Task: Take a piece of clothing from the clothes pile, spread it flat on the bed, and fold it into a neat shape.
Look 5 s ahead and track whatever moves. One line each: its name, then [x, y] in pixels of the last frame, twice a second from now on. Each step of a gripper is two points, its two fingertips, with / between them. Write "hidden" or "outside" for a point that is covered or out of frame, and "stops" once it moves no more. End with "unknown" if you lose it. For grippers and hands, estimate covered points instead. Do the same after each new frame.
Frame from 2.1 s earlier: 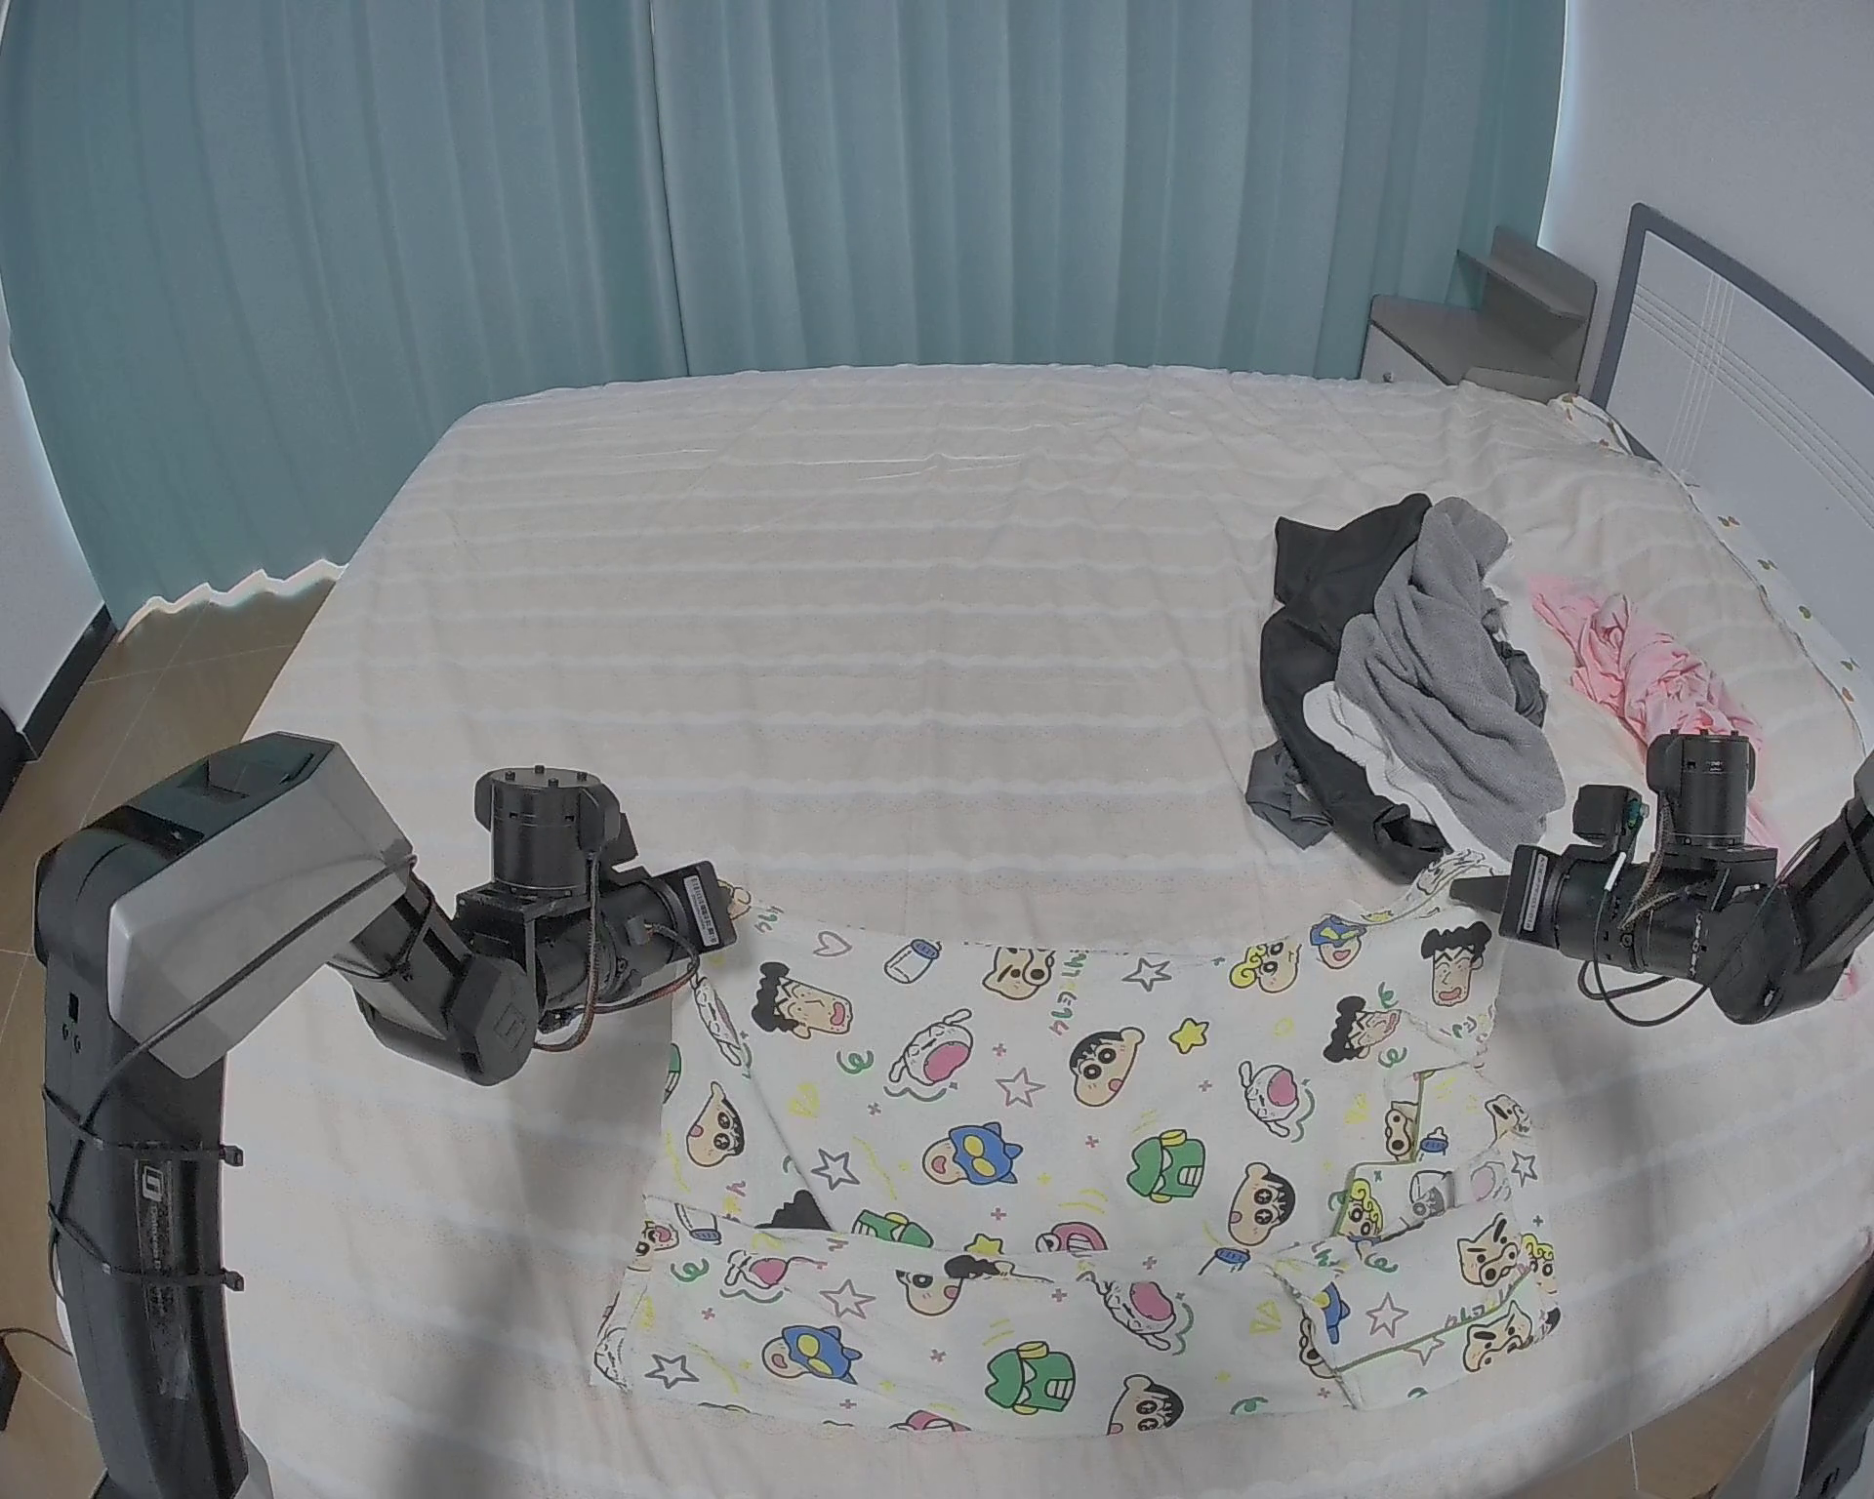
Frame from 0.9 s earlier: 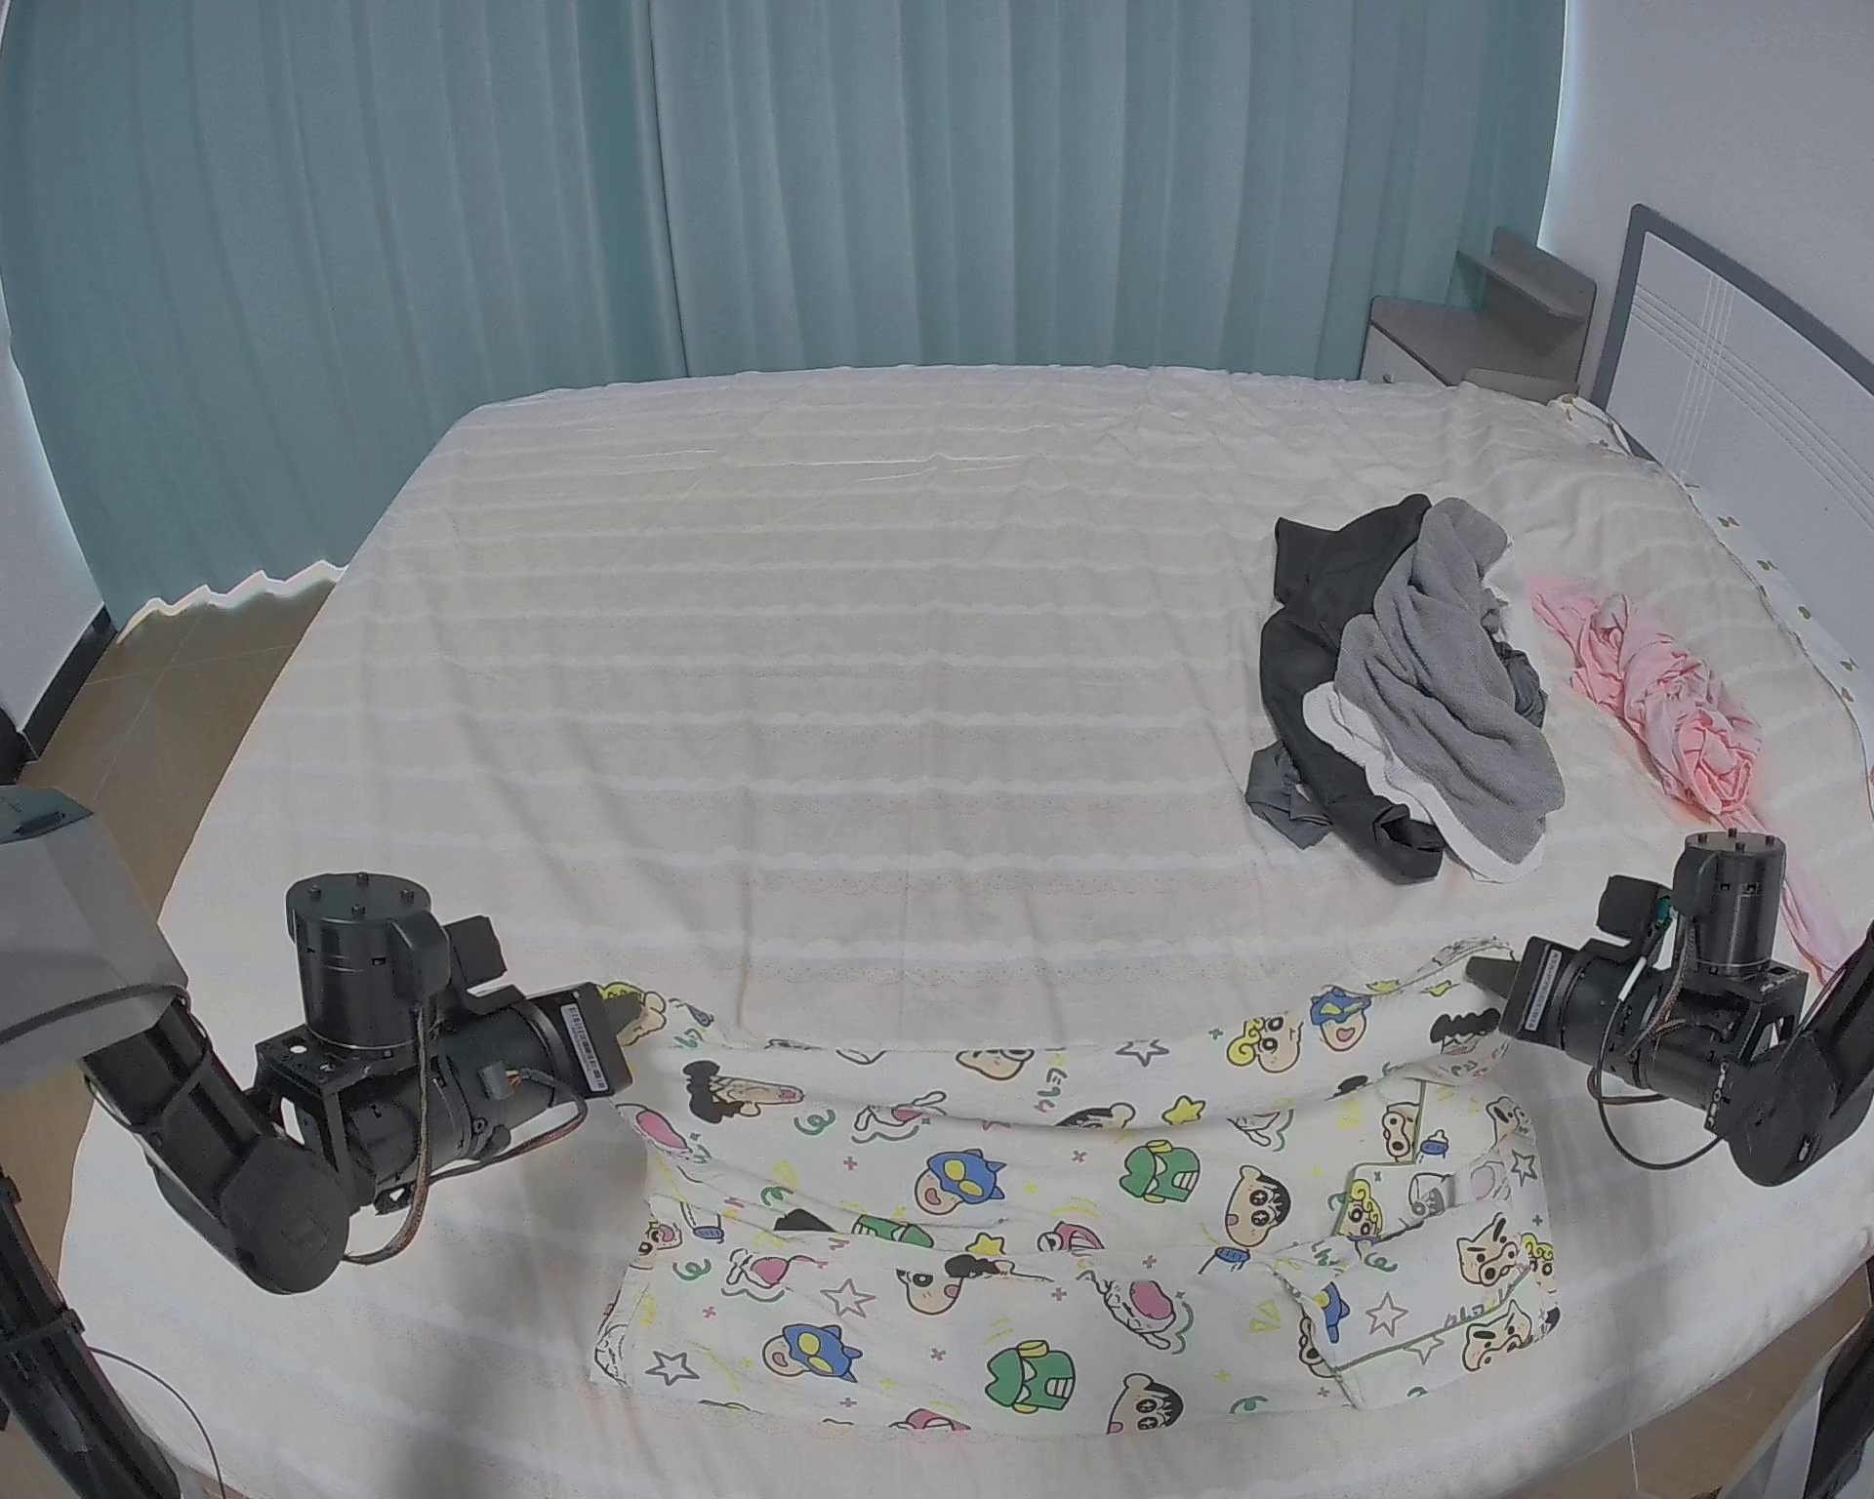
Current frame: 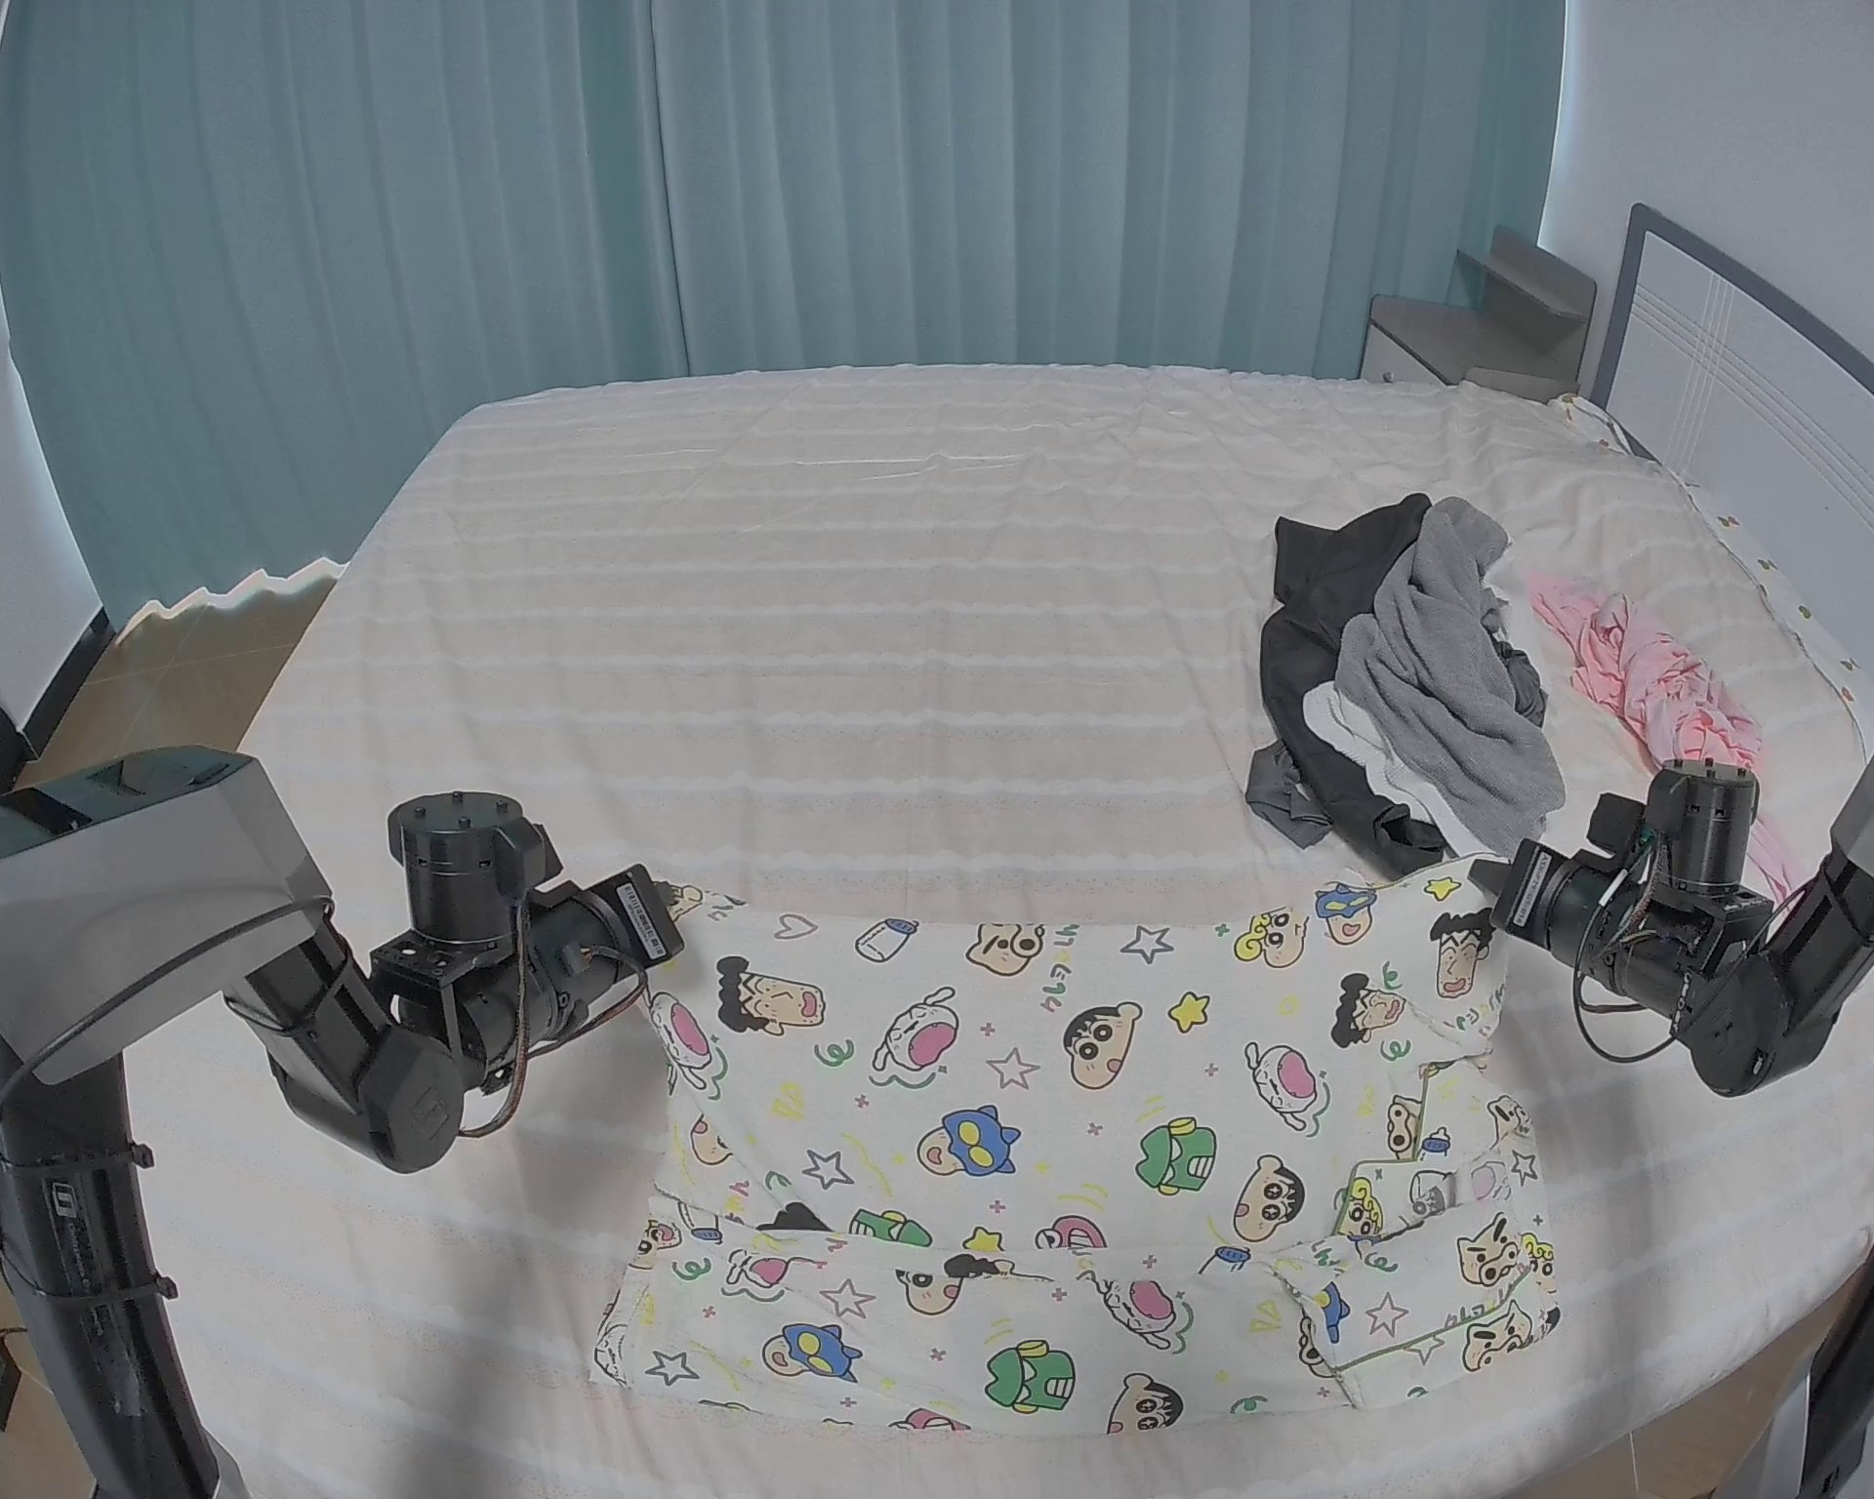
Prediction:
white cartoon-print garment: [1081, 1159] [1081, 1192] [1081, 1224] [1081, 1232] stops
robot's left gripper: [649, 884]/[654, 881] [622, 935]/[627, 932] [643, 1004]/[648, 1002] [649, 1068]/[655, 1066] [667, 1142]/[673, 1141] [642, 1175]/[722, 1160] [598, 1169]/[716, 1142] [564, 1178]/[629, 1090] [556, 1181]/[599, 1073] [560, 1195]/[604, 1088] [562, 1200]/[607, 1094]
robot's right gripper: [1478, 855]/[1482, 856] [1506, 908]/[1510, 910] [1514, 1006]/[1519, 1007] [1500, 1091]/[1505, 1092] [1493, 1127]/[1497, 1126] [1488, 1166]/[1511, 1166] [1478, 1137]/[1566, 1140] [1525, 1059]/[1612, 1065] [1445, 1045]/[1534, 1020] [1406, 1117]/[1488, 1061] [1395, 1114]/[1476, 1060]

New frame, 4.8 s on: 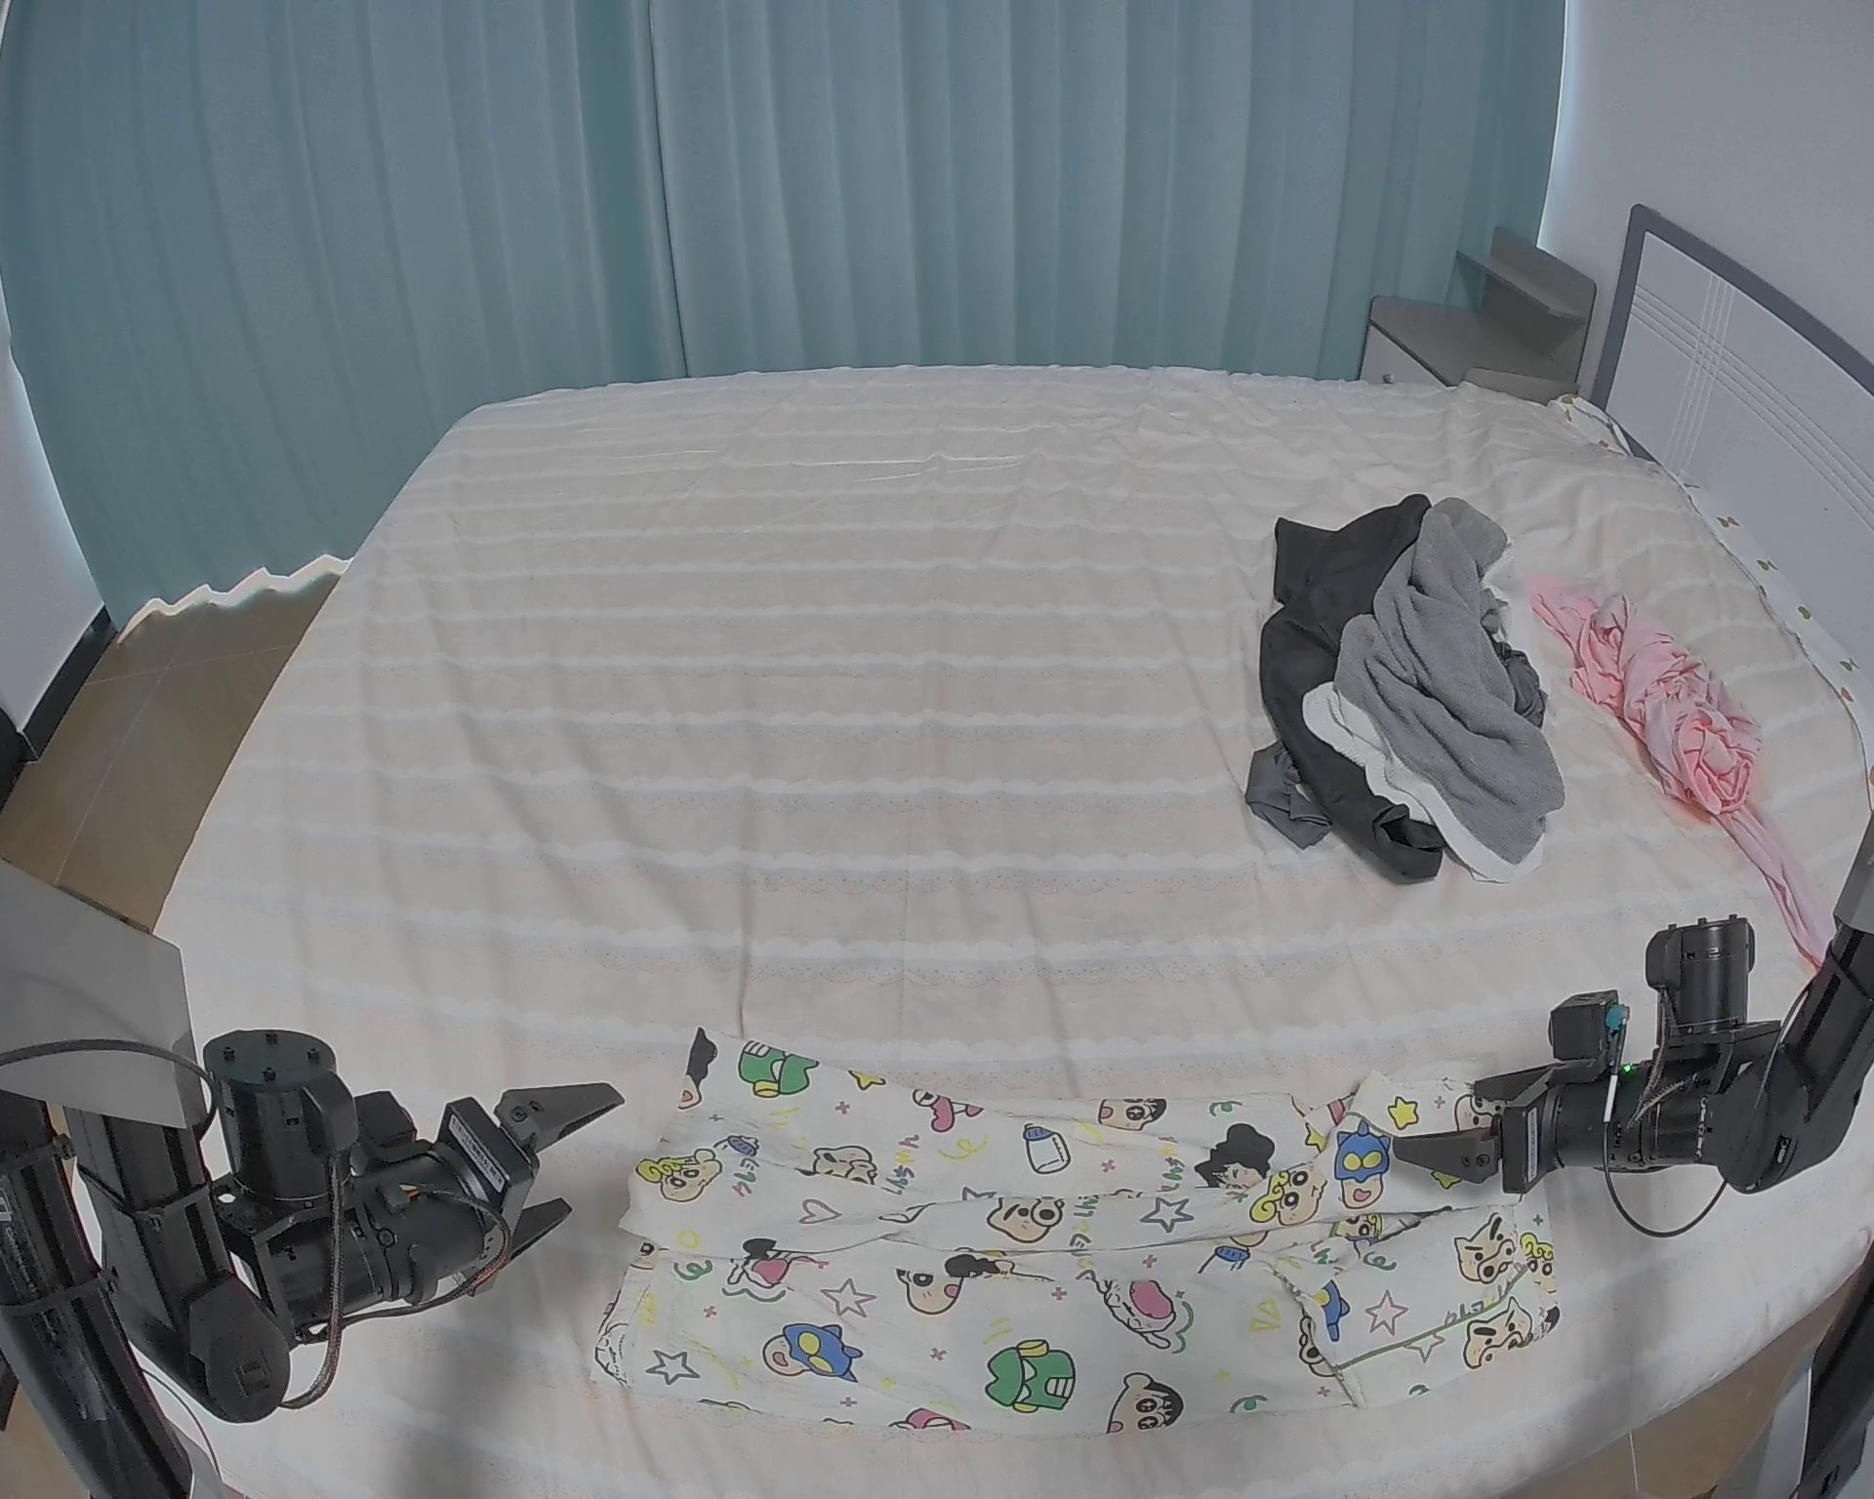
robot's left gripper: [562, 1200]/[607, 1093] [562, 1200]/[607, 1095] [561, 1201]/[606, 1095] [561, 1201]/[606, 1095] [562, 1202]/[607, 1096] [562, 1202]/[607, 1096] [562, 1204]/[608, 1099] [563, 1206]/[610, 1100] [560, 1202]/[612, 1101] [595, 1185]/[695, 1124] [628, 1136]/[756, 1104]
robot's right gripper: [1397, 1129]/[1478, 1075] [1388, 1120]/[1468, 1069] [1427, 1104]/[1430, 1102] [1430, 1053]/[1434, 1050] [1404, 1018]/[1408, 1016] [1363, 1040]/[1433, 1005] [1335, 1066]/[1422, 1021] [1317, 1115]/[1404, 1071] [1359, 1094]/[1446, 1060] [1444, 1055]/[1512, 1082] [1478, 1005]/[1524, 1060]

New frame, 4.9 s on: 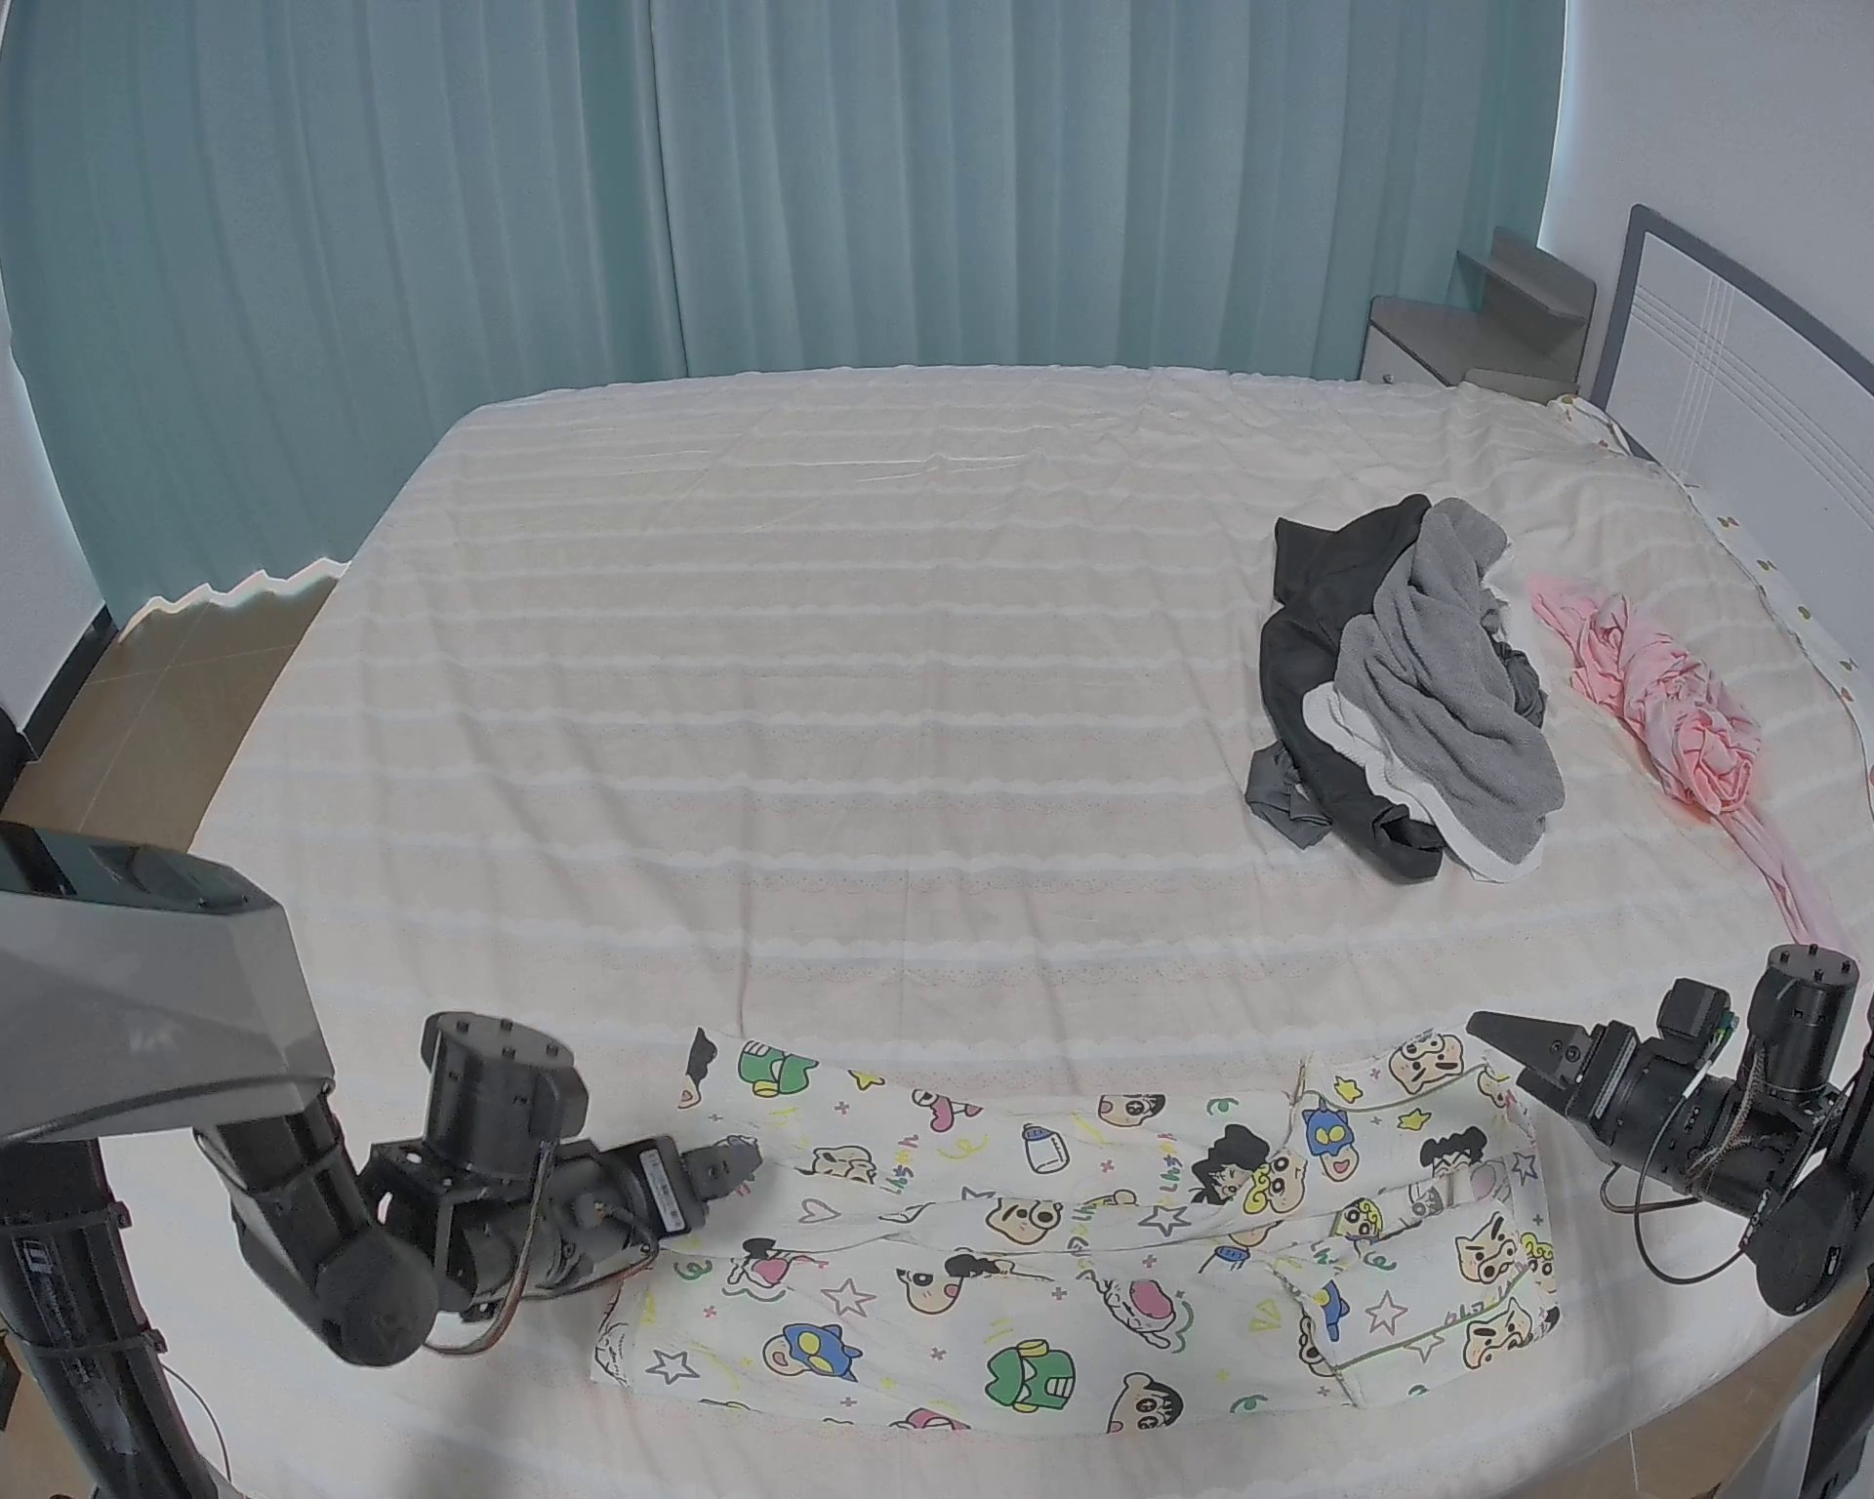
robot's left gripper: [620, 1184]/[746, 1148] [648, 1040]/[776, 1033] [672, 1045]/[794, 1040] [716, 1077]/[749, 1076] [707, 1055]/[713, 1055] [685, 1000]/[691, 1000] [681, 970]/[686, 970] [641, 997]/[732, 994] [636, 1064]/[755, 1061] [644, 1092]/[760, 1093] [688, 1095]/[718, 1095]

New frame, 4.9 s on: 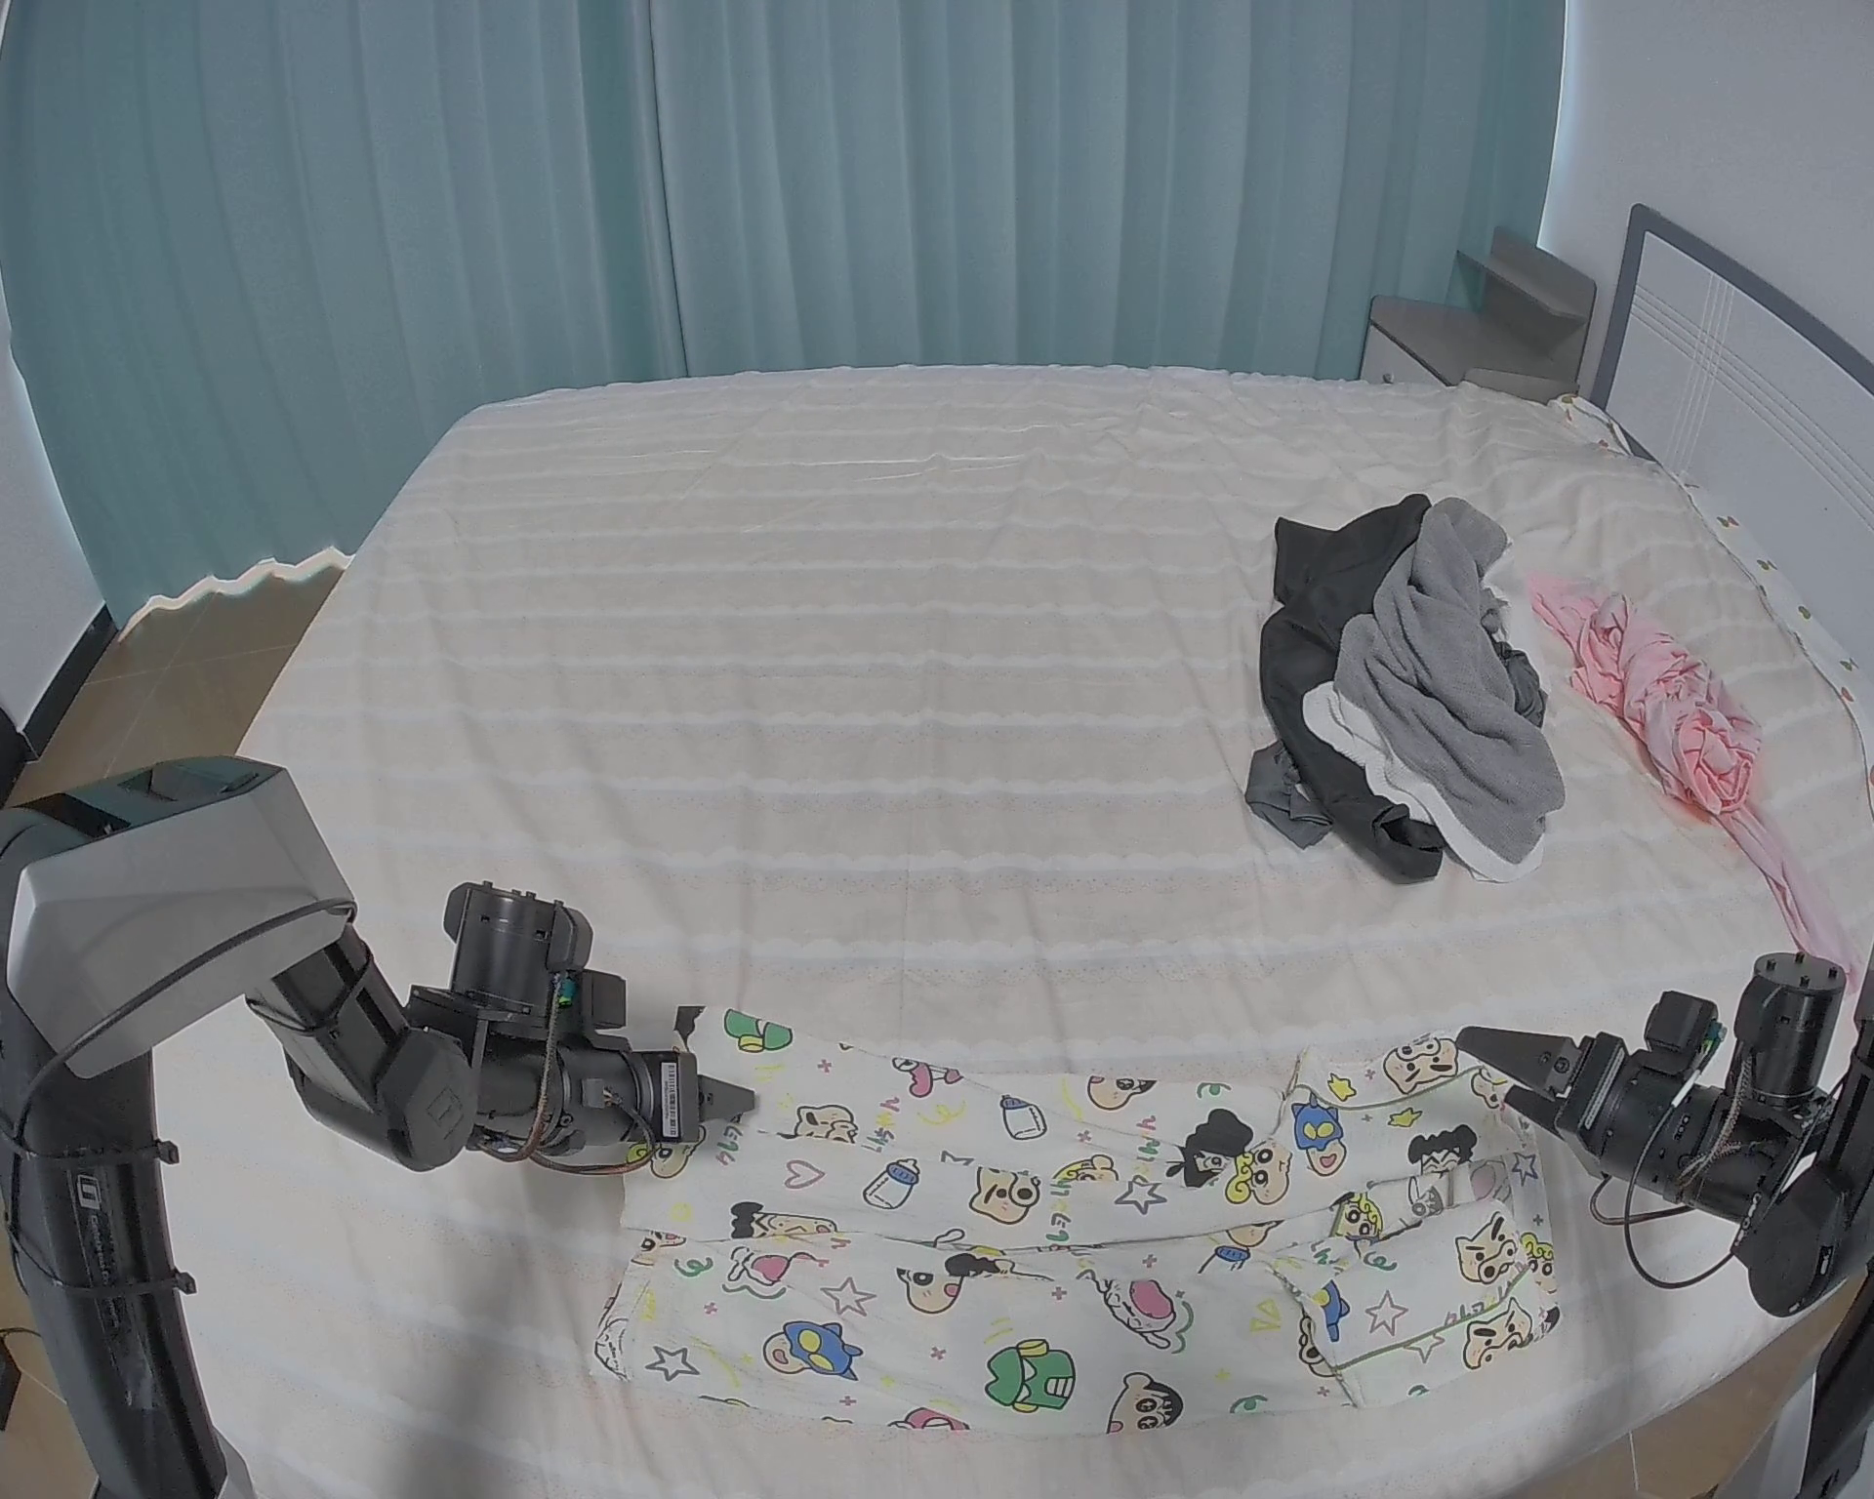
robot's left gripper: [669, 1092]/[745, 1091] [679, 1078]/[684, 1078] [688, 974]/[694, 974] [712, 862]/[718, 861] [709, 898]/[715, 897] [680, 1002]/[685, 1002] [661, 1122]/[666, 1123] [647, 1163]/[704, 1173] [616, 1152]/[729, 1170] [658, 1171]/[772, 1194] [725, 1205]/[746, 1210]

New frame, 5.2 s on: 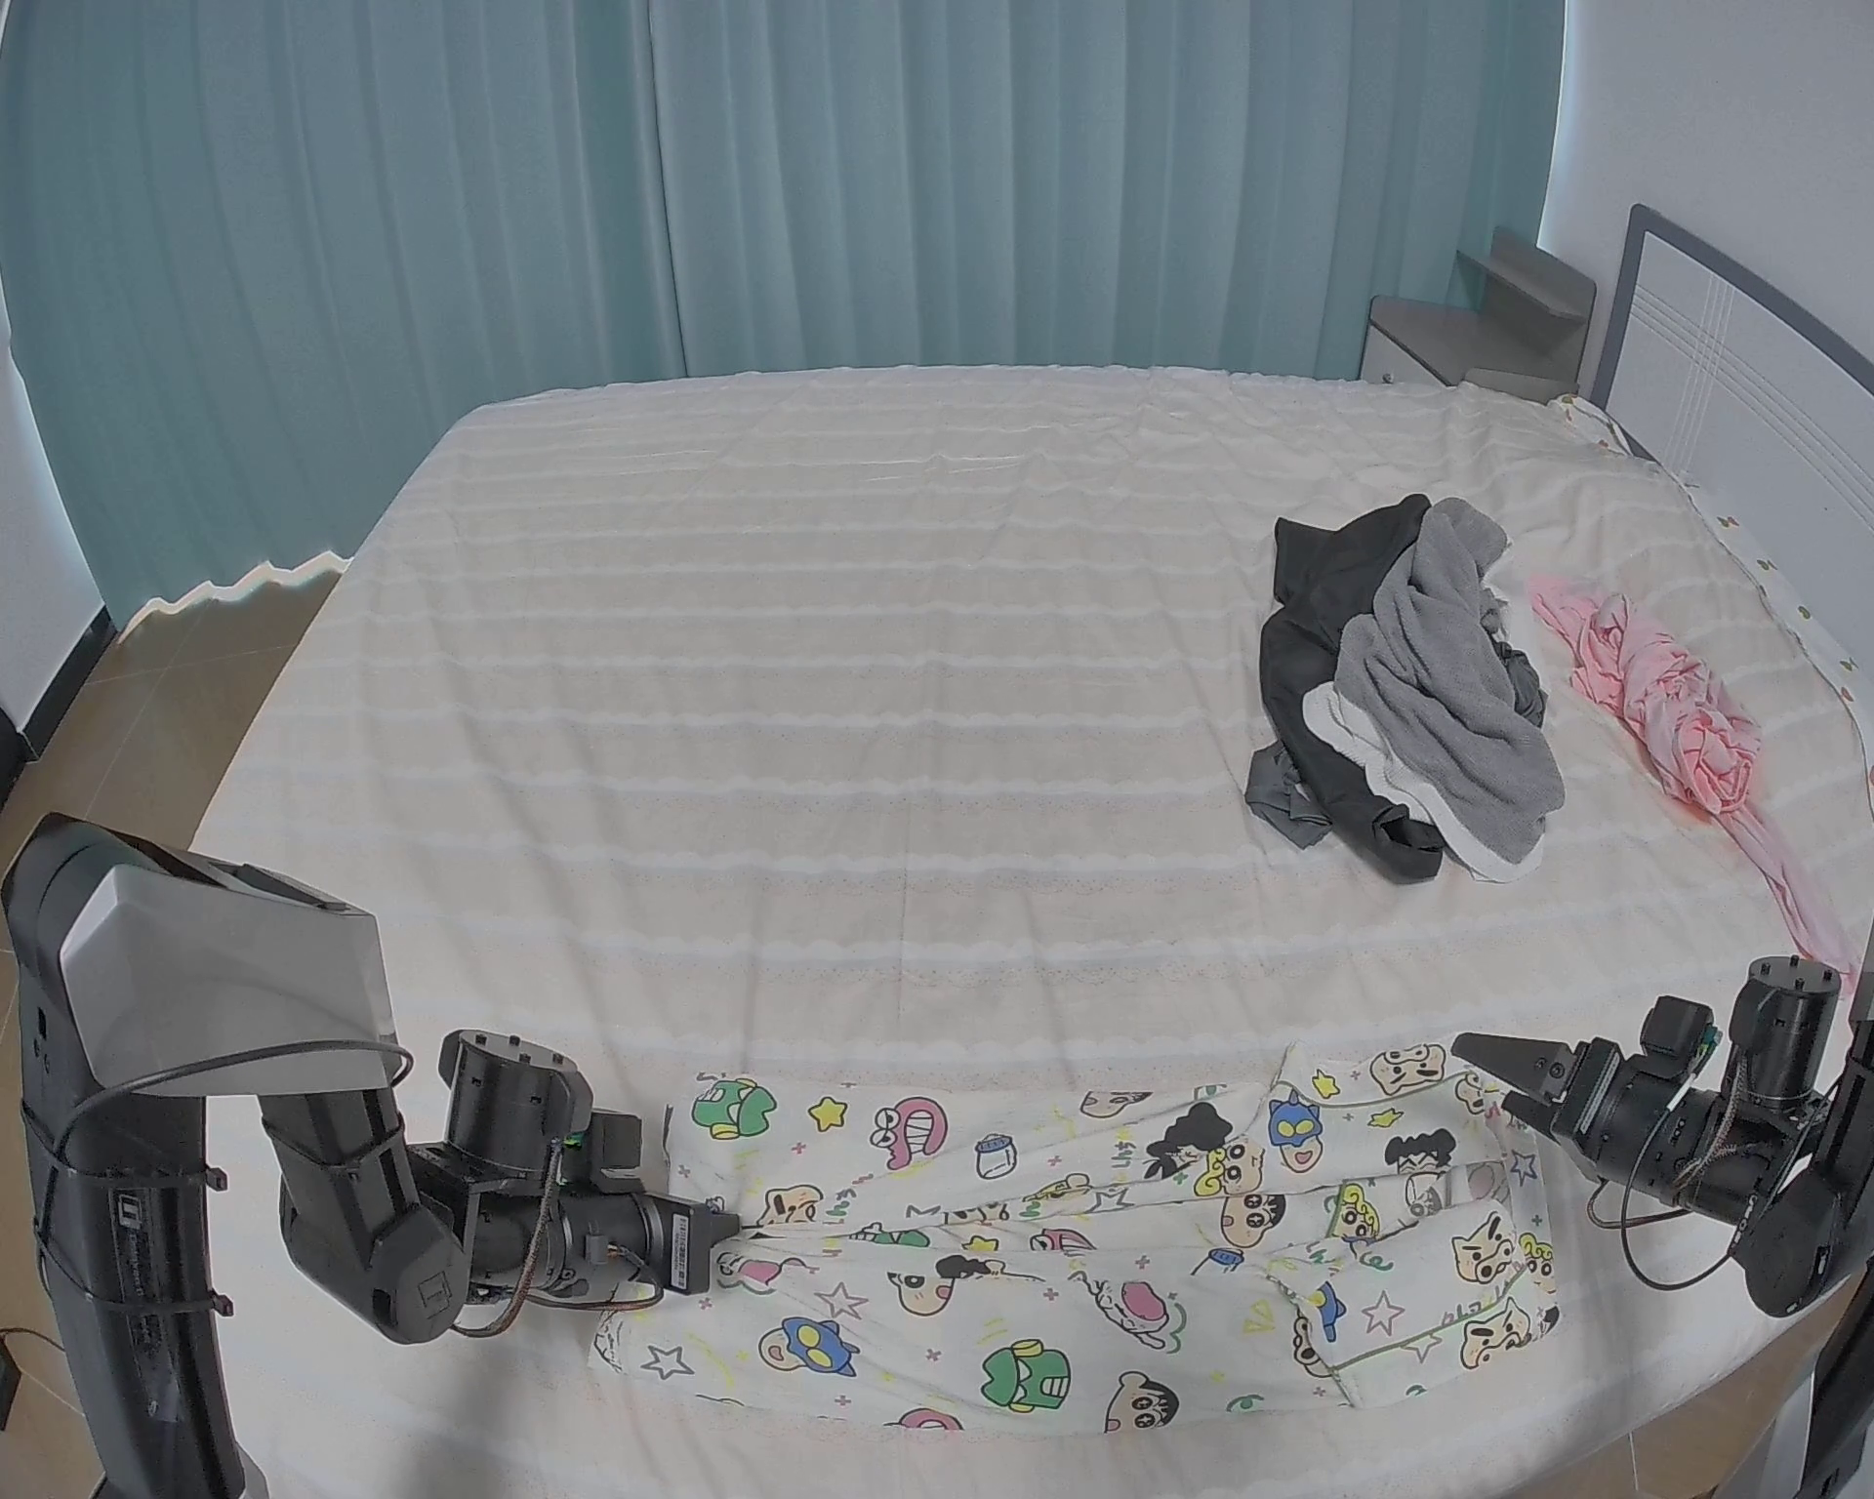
white cartoon-print garment: [1078, 1238] [1043, 1238] [958, 1228] [873, 1217] [789, 1206] [710, 1190] [668, 1178] [759, 1180] [810, 1187] [828, 1198] [834, 1199]
robot's left gripper: [724, 1217]/[731, 1218] [649, 1188]/[656, 1189] [554, 1153]/[561, 1153] [494, 1152]/[500, 1152] [330, 1079]/[336, 1078] [196, 1018]/[201, 1016] [357, 1009]/[364, 1007] [645, 1007]/[655, 1005] [902, 1081]/[913, 1080] [857, 1109]/[1025, 1081] [767, 1125]/[943, 1093]

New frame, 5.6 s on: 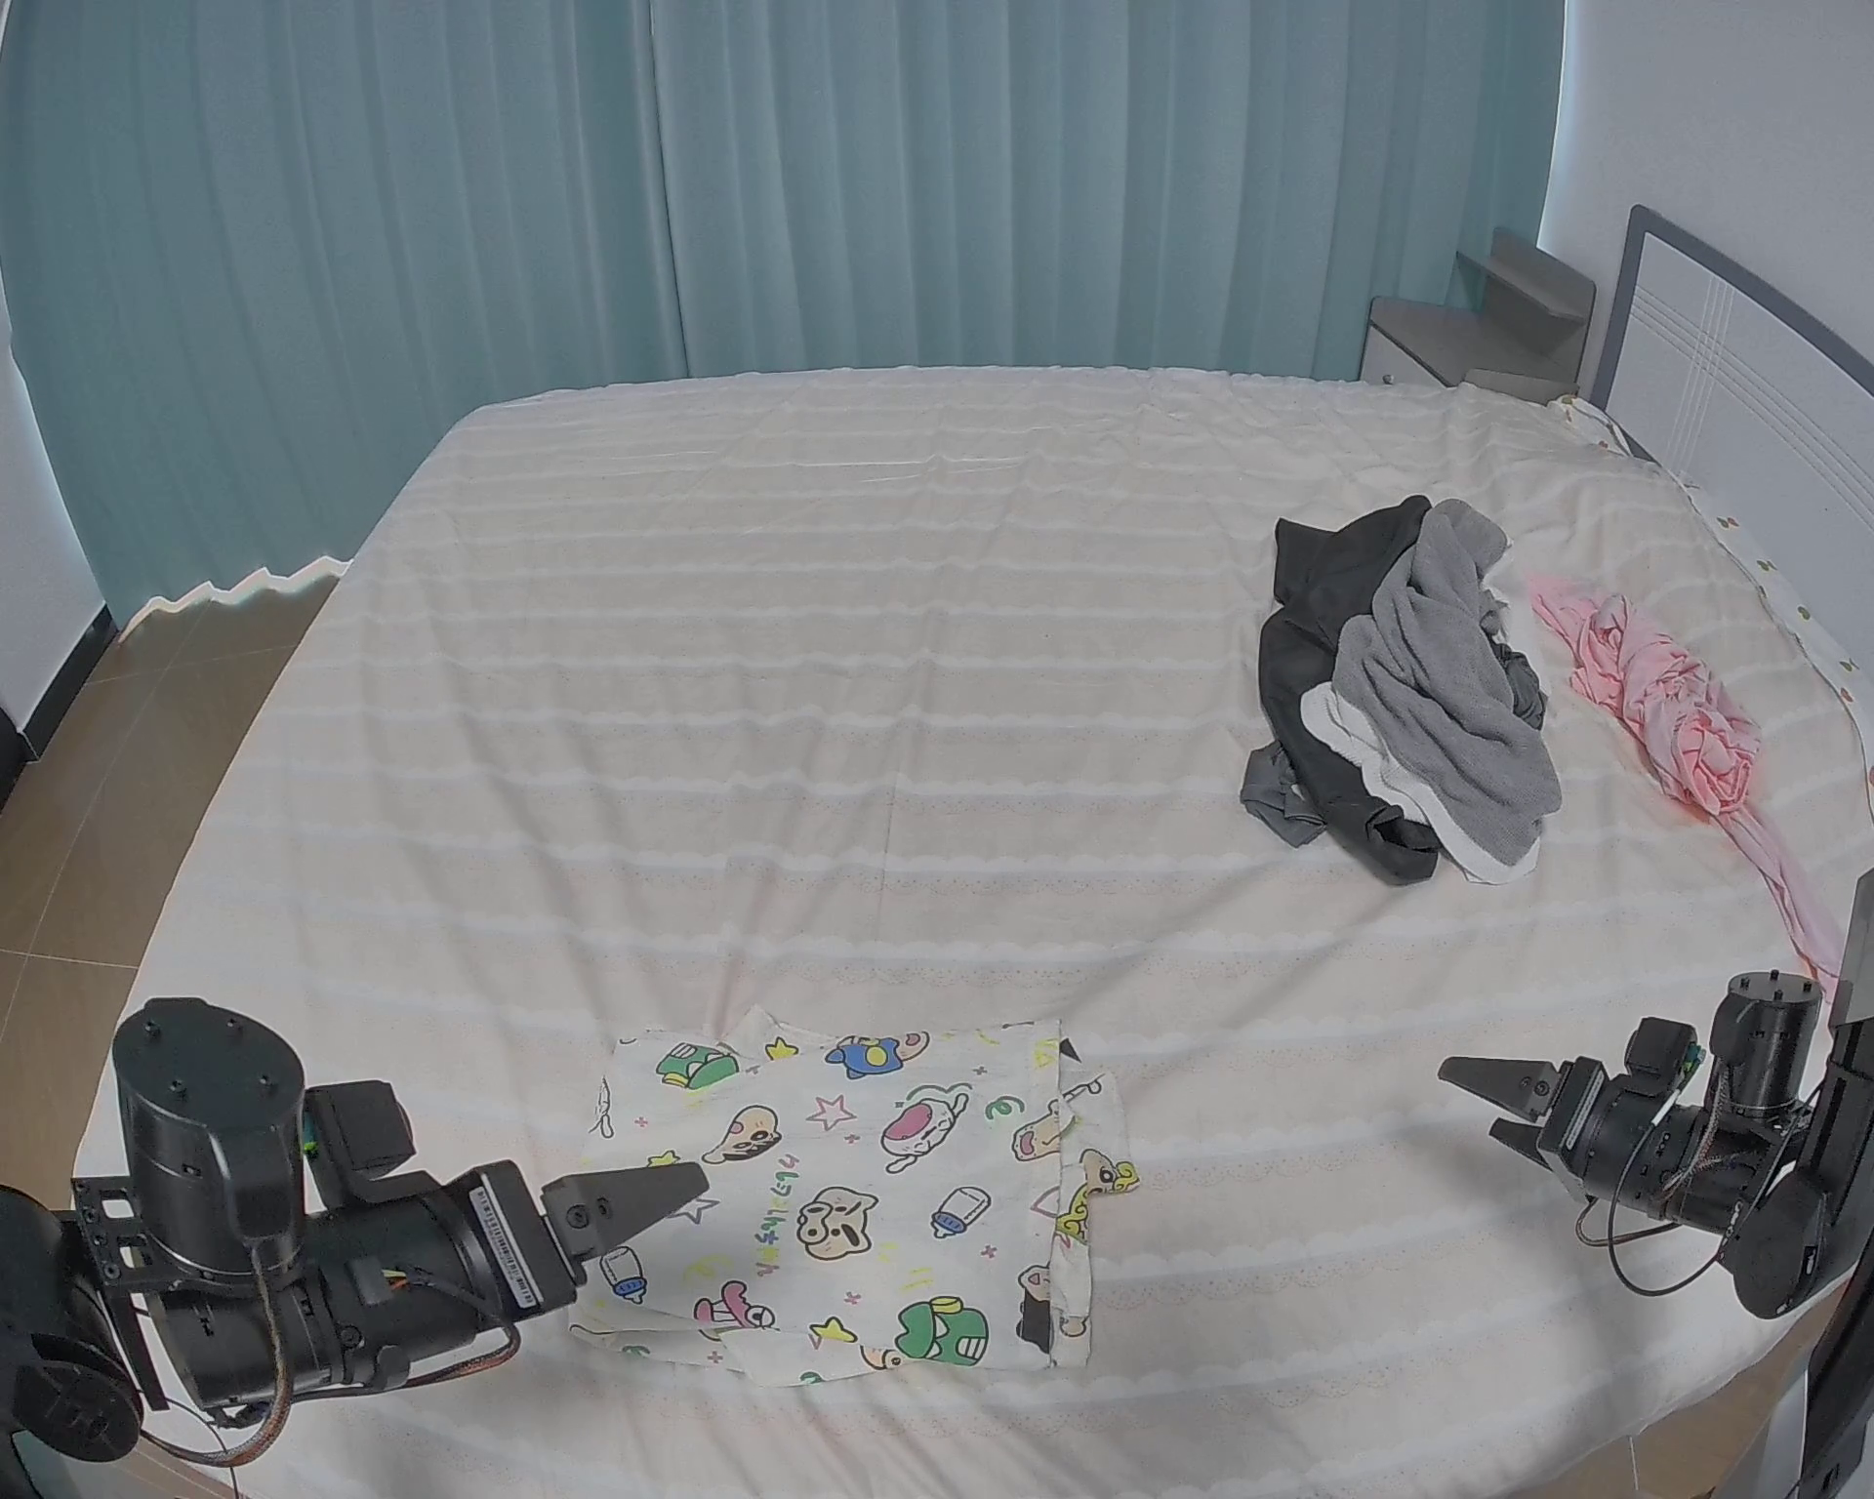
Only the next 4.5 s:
white cartoon-print garment: [840, 1200] [846, 1153] [871, 1149] [955, 1149] [1017, 1164] [1022, 1168] stops
robot's right gripper: [1448, 1055]/[1496, 1112] [1422, 1064]/[1475, 1122] [1371, 1071]/[1428, 1123] [1184, 1152]/[1265, 1165] [1137, 1223]/[1232, 1228] [1156, 1243]/[1252, 1247] [1130, 1260]/[1220, 1260] [1211, 1294]/[1216, 1293] [1253, 1295]/[1258, 1294] [1221, 1297]/[1296, 1279]

